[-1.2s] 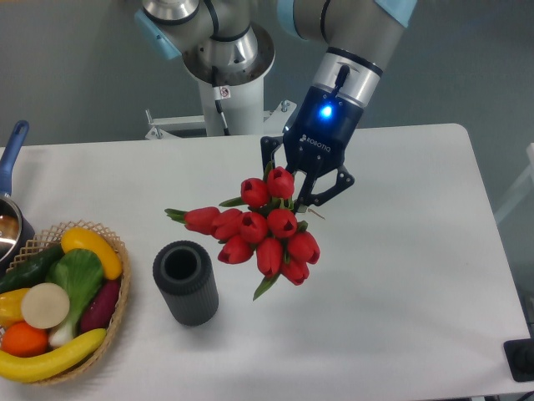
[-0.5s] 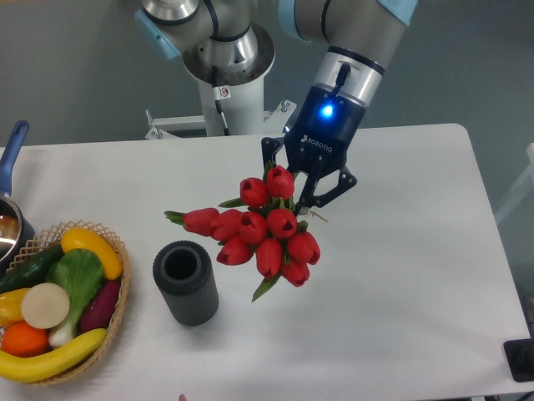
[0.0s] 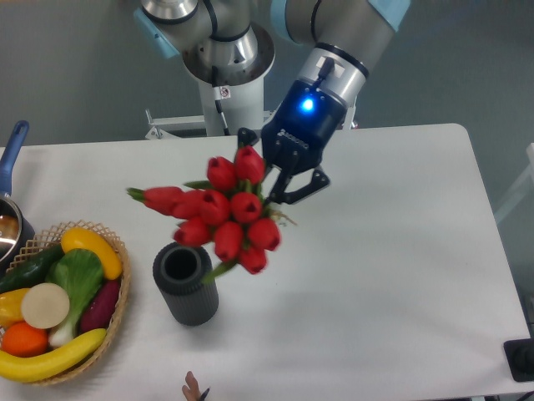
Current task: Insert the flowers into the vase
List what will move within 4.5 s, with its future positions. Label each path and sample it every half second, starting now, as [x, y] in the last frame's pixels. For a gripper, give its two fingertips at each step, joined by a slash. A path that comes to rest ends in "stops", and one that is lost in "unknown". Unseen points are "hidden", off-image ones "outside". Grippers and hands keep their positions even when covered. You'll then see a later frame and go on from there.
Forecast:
red tulip bouquet: [220, 211] [148, 210] [75, 210] [73, 226] [98, 236] [120, 258] [127, 264] [134, 264] [140, 263] [147, 263]
gripper: [257, 222]/[240, 211] [163, 224]/[150, 210] [123, 238]/[113, 222] [119, 250]/[110, 234] [140, 256]/[129, 240] [160, 275]/[150, 260] [163, 278]/[153, 263] [168, 280]/[152, 254] [192, 287]/[163, 243] [254, 265]/[216, 229]

